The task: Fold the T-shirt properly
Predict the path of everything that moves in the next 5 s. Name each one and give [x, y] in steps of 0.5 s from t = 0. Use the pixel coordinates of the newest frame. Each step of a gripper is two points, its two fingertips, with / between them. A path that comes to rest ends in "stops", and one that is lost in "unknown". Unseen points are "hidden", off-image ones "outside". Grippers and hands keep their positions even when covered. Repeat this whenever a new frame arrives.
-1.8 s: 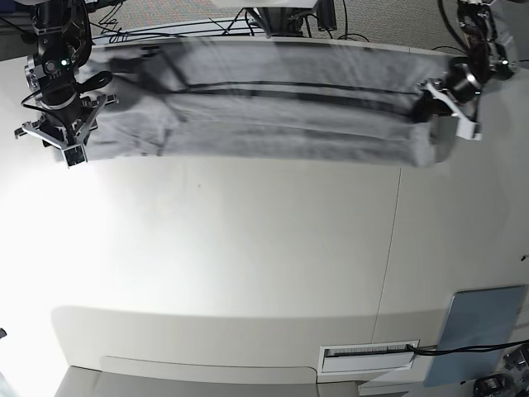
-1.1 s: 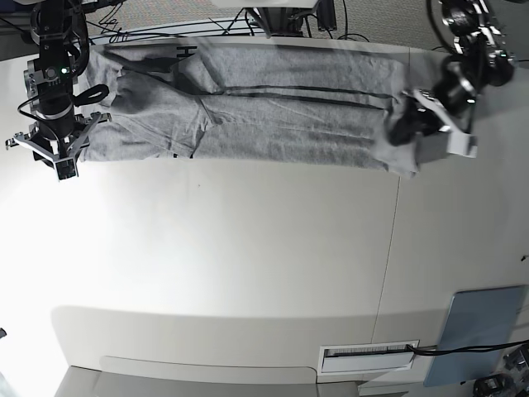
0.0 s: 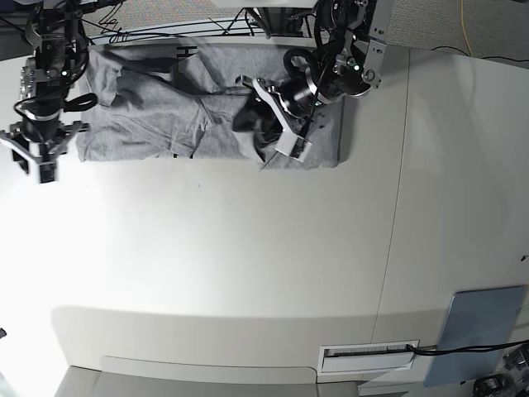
robot's left gripper: [247, 137]/[237, 132] [232, 138]/[213, 121] [276, 135]/[266, 127] [284, 144]/[283, 144] [277, 151]/[277, 151] [273, 129]/[272, 129] [232, 134]/[231, 134] [228, 158]/[220, 148] [249, 149]/[237, 135] [208, 152]/[206, 150] [236, 146]/[226, 128]
robot's right gripper: [44, 162]/[31, 164] outside outside stops

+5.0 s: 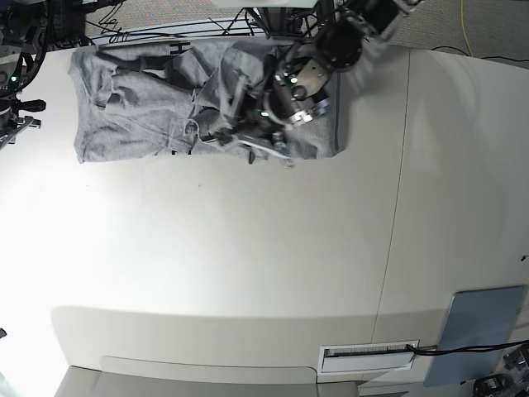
grey printed T-shirt: [207, 100] [207, 100] [207, 100] [206, 101] [206, 102] [206, 102] [206, 102] [206, 102] [205, 103] [209, 108] [221, 111]
robot's left gripper: [236, 146]/[226, 128] [248, 157]/[238, 141] [237, 142]/[236, 141] [192, 153]/[191, 152] [202, 174]/[185, 160] [199, 157]/[181, 133] [221, 89]/[215, 62] [240, 76]/[239, 50] [249, 82]/[248, 56] [259, 97]/[255, 72] [297, 107]/[292, 82]

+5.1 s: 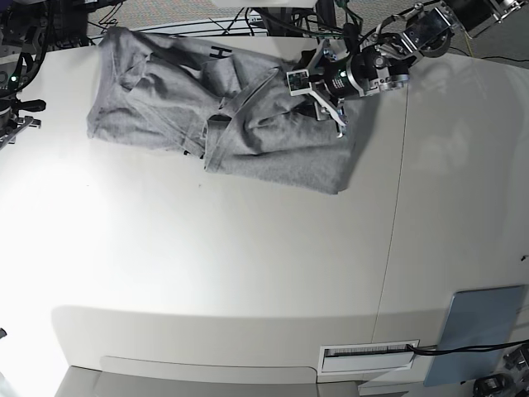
grey printed T-shirt: [224, 112] [232, 107] [234, 106] [230, 108] [256, 108] [276, 107] [279, 105] stops
robot's left gripper: [300, 107]/[295, 82] [301, 115]/[297, 89] [298, 148]/[293, 121] [310, 162]/[301, 138] [358, 152]/[342, 133] [382, 139]/[364, 127] [383, 145]/[364, 132] stops
robot's right gripper: outside outside [2, 139]/outside [2, 139]/outside [4, 139]/outside [28, 141]/[16, 141] [92, 110]/[80, 113] [150, 66]/[129, 78] [166, 63]/[143, 68] [172, 70]/[152, 73] [198, 74]/[179, 76]

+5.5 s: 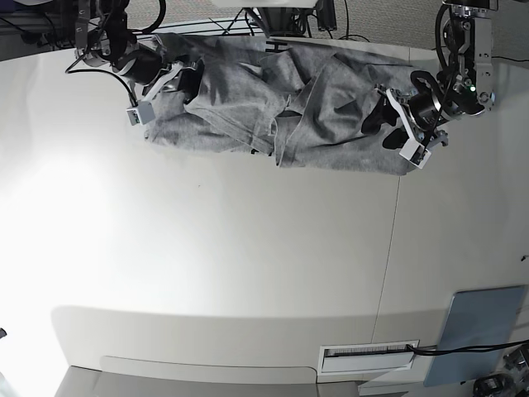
grey printed T-shirt: [282, 105] [245, 113] [258, 115] [271, 116] [281, 117] [288, 117] [293, 117] stops
robot's left gripper: [383, 147]/[364, 135] [383, 148]/[364, 135] [377, 148]/[358, 135] [373, 136]/[354, 123] [361, 126]/[341, 114] [361, 126]/[341, 114] [361, 126]/[341, 114] [363, 127]/[343, 115] [365, 148]/[344, 134] [347, 122]/[328, 106] [330, 102]/[315, 86]
robot's right gripper: [209, 82]/[196, 84] [158, 111]/[155, 111] [144, 128]/[142, 129] [265, 110]/[263, 112] [316, 124]/[313, 126] [350, 121]/[348, 123] [376, 104]/[364, 118] [383, 94]/[373, 110] [240, 169]/[224, 178] [152, 180]/[136, 185] [152, 181]/[135, 186]

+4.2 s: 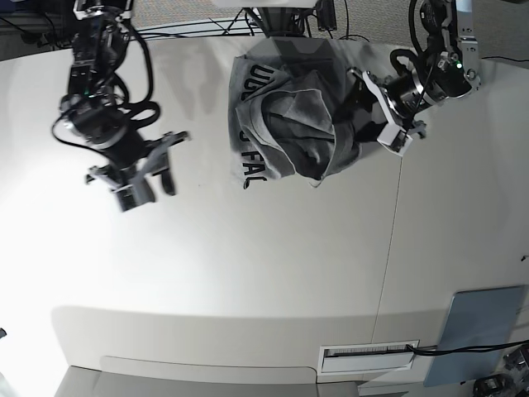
grey printed T-shirt: [295, 117] [295, 117] [295, 117] [295, 117] [298, 117] [307, 117] stops
robot's left gripper: [357, 142]/[337, 127] [340, 110]/[323, 94] [323, 97]/[307, 82] [321, 93]/[312, 88] [358, 111]/[357, 110] [402, 100]/[401, 99] [404, 78]/[399, 76] [446, 148]/[425, 138] [391, 175]/[371, 168] [375, 176]/[358, 172] [366, 171]/[365, 171]
robot's right gripper: [184, 181]/[168, 188] [153, 181]/[136, 186] [152, 181]/[135, 186] [152, 181]/[135, 186] [149, 182]/[133, 187] [149, 182]/[133, 188] [149, 182]/[133, 188] [149, 180]/[133, 186] [150, 174]/[133, 179] stops

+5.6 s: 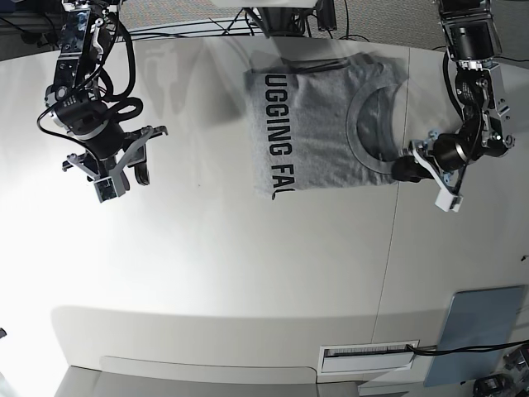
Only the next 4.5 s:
grey printed T-shirt: [325, 125] [325, 125] [325, 125] [324, 129] [321, 142] [319, 147] [316, 153] [312, 160] [286, 164] [287, 164]
robot's left gripper: [404, 182]/[395, 181] [377, 162]/[377, 161] [368, 103]/[368, 103] [362, 86]/[361, 86] [372, 135]/[371, 135] [380, 167]/[379, 167] [375, 116]/[374, 116] [354, 159]/[353, 159] [337, 190]/[336, 190] [379, 161]/[379, 161]
robot's right gripper: [150, 172]/[133, 178] [161, 183]/[160, 183] [259, 215]/[258, 215] [271, 192]/[271, 192] [235, 174]/[235, 174] [237, 150]/[236, 150] [217, 170]/[216, 171] [231, 142]/[231, 142] [218, 115]/[217, 115] [158, 118]/[158, 118]

